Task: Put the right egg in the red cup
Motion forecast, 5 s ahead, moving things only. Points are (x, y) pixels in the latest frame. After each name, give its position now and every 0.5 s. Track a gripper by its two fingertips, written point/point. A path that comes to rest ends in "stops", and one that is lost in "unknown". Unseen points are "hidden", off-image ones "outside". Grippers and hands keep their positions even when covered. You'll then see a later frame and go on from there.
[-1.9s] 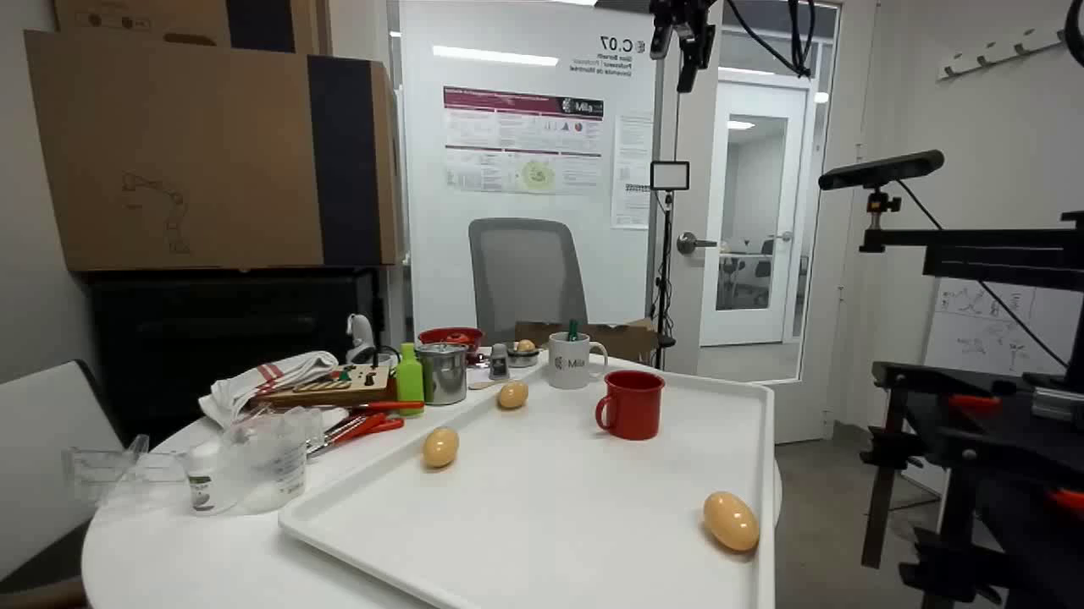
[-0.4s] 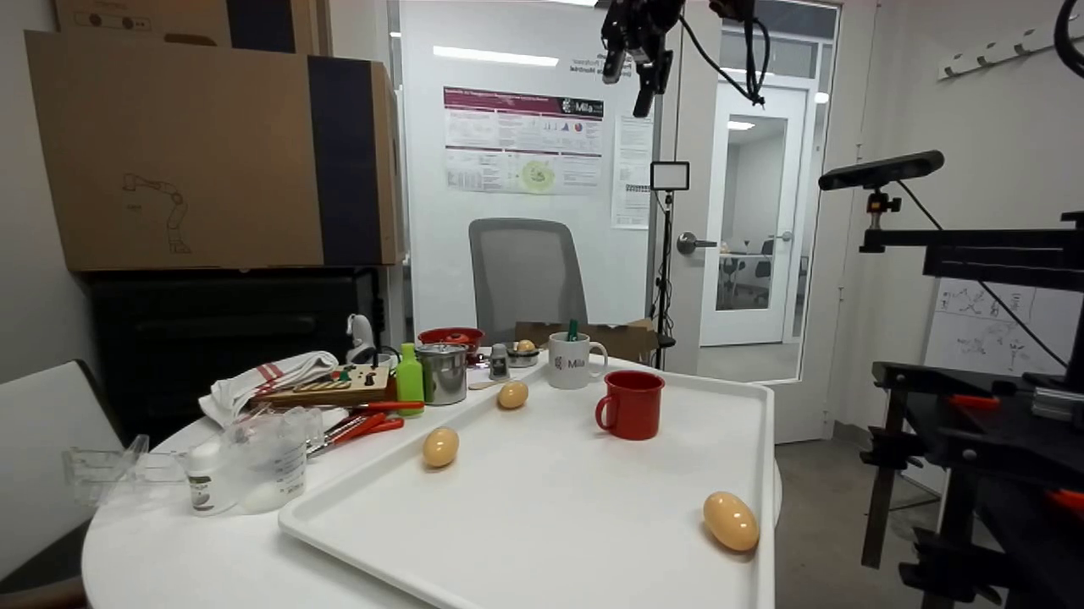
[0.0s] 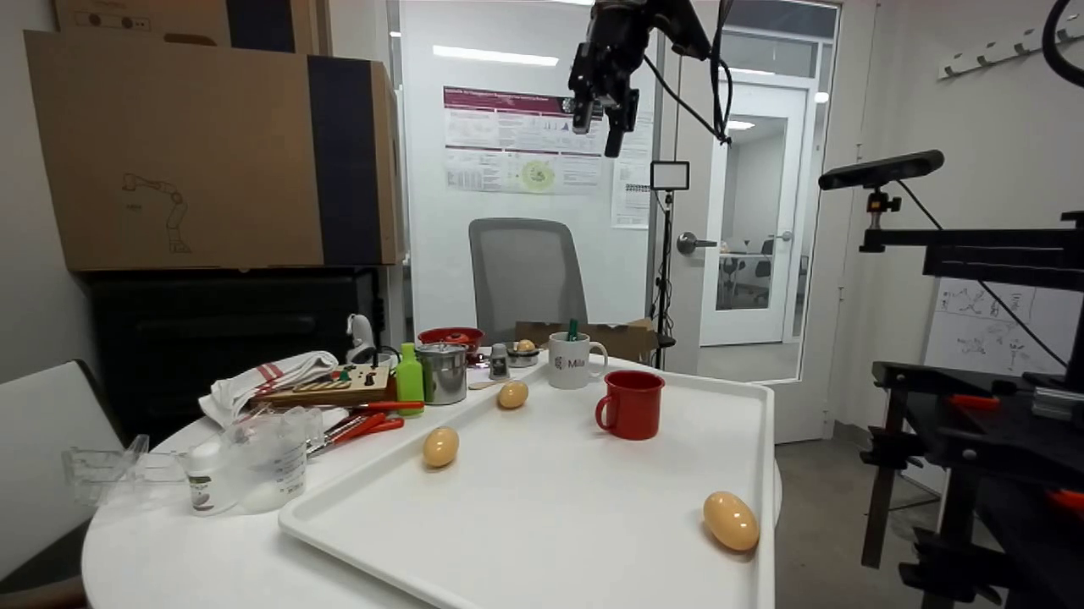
gripper: (610, 157)/(581, 135) (591, 191)/(560, 182) (592, 190)/(562, 181) (585, 220)/(557, 214) (557, 261)/(532, 261) (536, 274)/(512, 276) (541, 283)/(516, 286) (548, 315)/(524, 322) (542, 347)/(518, 359) (537, 362)/(513, 375) (536, 371)/(511, 384)

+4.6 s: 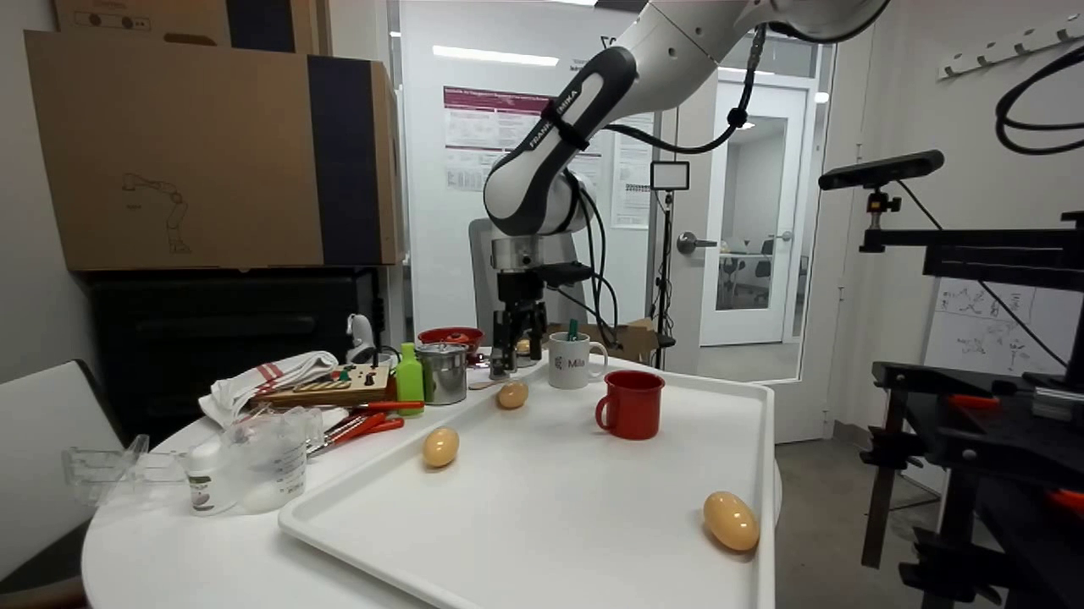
brown egg: (512, 396) (512, 396) (512, 396) (512, 396) (512, 396) (514, 395) (514, 393) (511, 392) (509, 384) (509, 367) (517, 355)
gripper: (537, 362)/(513, 374) (535, 373)/(509, 387) (529, 379)/(503, 394) (523, 384)/(496, 400) (526, 383)/(497, 399) (529, 387)/(499, 403) (528, 396)/(501, 410) (525, 399)/(503, 410) (519, 389)/(496, 400) (512, 371)/(487, 381) (529, 362)/(504, 371)

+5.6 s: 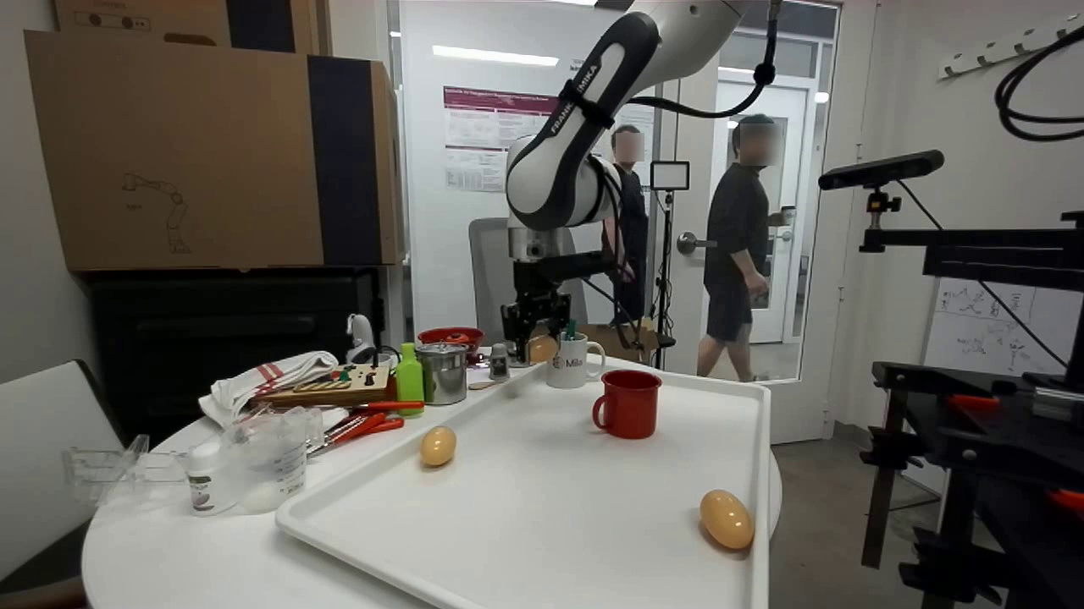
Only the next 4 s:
brown egg: (542, 348) (561, 346) (581, 343) (607, 344) (614, 346) (621, 352) (630, 359) hidden hidden
gripper: (553, 356)/(526, 366) (558, 351)/(532, 361) (585, 348)/(557, 357) (620, 351)/(590, 361) (627, 353)/(597, 363) (634, 358)/(604, 369) (648, 369)/(617, 380) (652, 365)/(611, 380) (626, 360)/(587, 374)

